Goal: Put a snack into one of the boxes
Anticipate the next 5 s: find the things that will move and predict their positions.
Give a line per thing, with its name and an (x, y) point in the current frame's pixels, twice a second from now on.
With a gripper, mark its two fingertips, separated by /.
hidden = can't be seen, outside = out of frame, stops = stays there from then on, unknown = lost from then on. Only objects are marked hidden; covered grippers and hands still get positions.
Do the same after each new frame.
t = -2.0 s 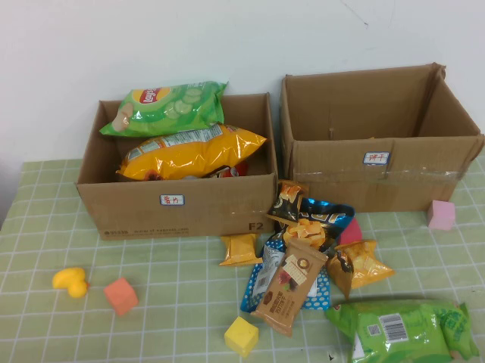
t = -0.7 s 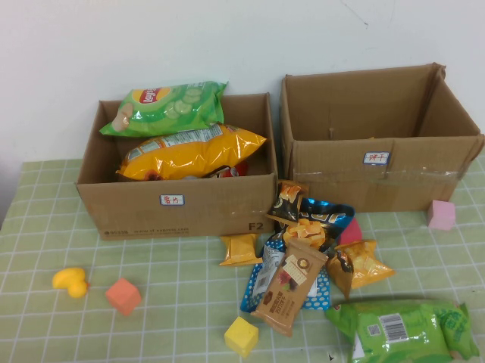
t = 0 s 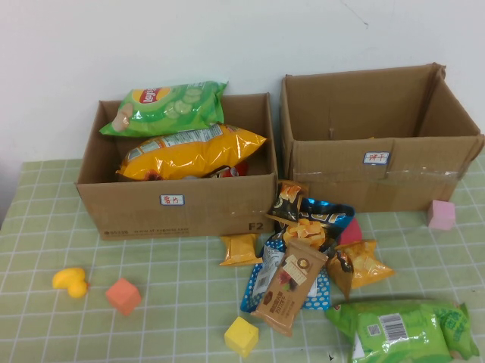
brown wafer packet: (290, 287) (290, 287) (290, 287) (290, 287) (290, 287) (294, 284) (300, 207) (362, 82) (374, 92) (349, 145) (349, 145)
robot's right gripper: outside outside (424, 255)/(424, 255) (315, 292)/(319, 290) (260, 278)/(304, 270) (279, 283)/(312, 280) (286, 210)/(297, 206) (374, 51)/(387, 46) (384, 67)/(420, 57) (455, 126)/(457, 125) (400, 247)/(400, 247)

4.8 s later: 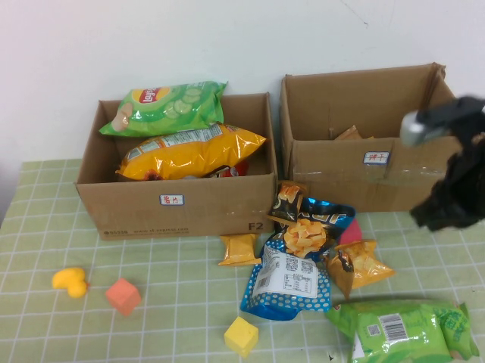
small black and orange snack packet: (287, 202) (287, 202) (287, 202) (287, 202) (289, 203) (278, 144) hidden hidden hidden hidden hidden
robot's right gripper: (432, 220)/(432, 220) (344, 218)/(348, 216) (298, 200)/(333, 199) (275, 206)/(306, 205) (287, 207)/(296, 207) (280, 155)/(282, 155) (384, 94)/(388, 93) (412, 89)/(420, 88) outside outside outside

